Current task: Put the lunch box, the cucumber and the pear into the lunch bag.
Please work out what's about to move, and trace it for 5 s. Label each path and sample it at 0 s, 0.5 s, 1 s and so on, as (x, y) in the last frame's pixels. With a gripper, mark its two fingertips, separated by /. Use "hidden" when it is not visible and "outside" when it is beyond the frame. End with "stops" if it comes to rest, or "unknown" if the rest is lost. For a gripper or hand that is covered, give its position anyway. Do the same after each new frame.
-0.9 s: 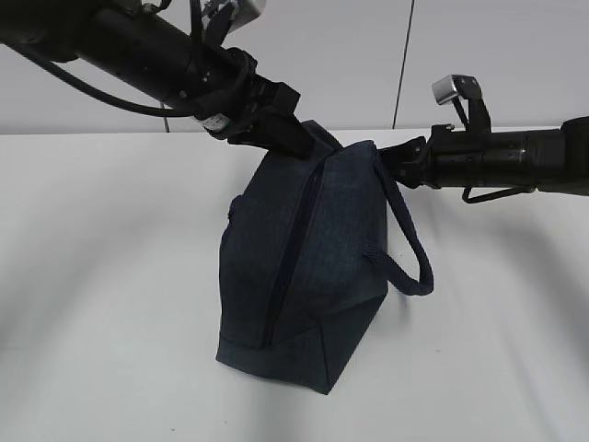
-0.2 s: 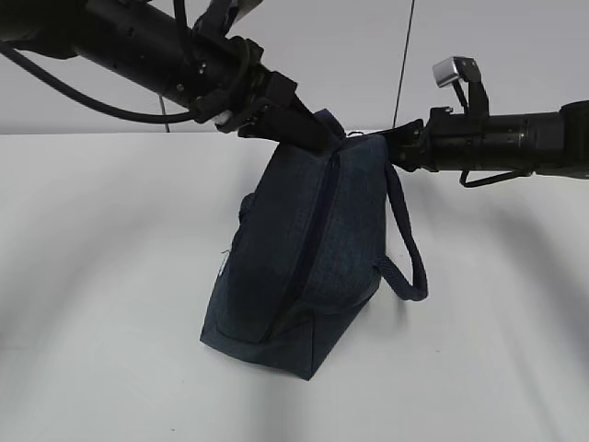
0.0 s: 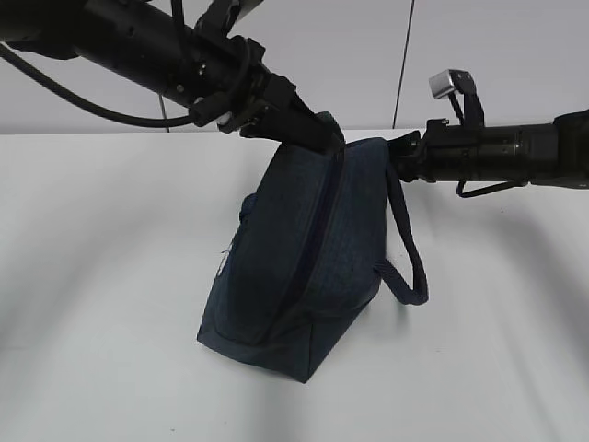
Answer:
dark blue lunch bag: (298, 252) (293, 251) (288, 252) (282, 249) (277, 247) (272, 245) stops
robot's left gripper: (330, 138)/(331, 137) (325, 132)/(327, 132) (322, 129)/(324, 129) (319, 140)/(320, 140) (311, 155)/(314, 154) (286, 131)/(308, 121) (212, 102)/(236, 100) (98, 150)/(130, 159) (34, 132)/(75, 139) outside outside
robot's right gripper: (364, 160)/(364, 160) (364, 174)/(364, 174) (361, 183)/(361, 183) (367, 172)/(367, 172) (368, 180)/(383, 174) (379, 152)/(403, 146) (405, 143)/(433, 137) (473, 129)/(512, 123) outside outside outside

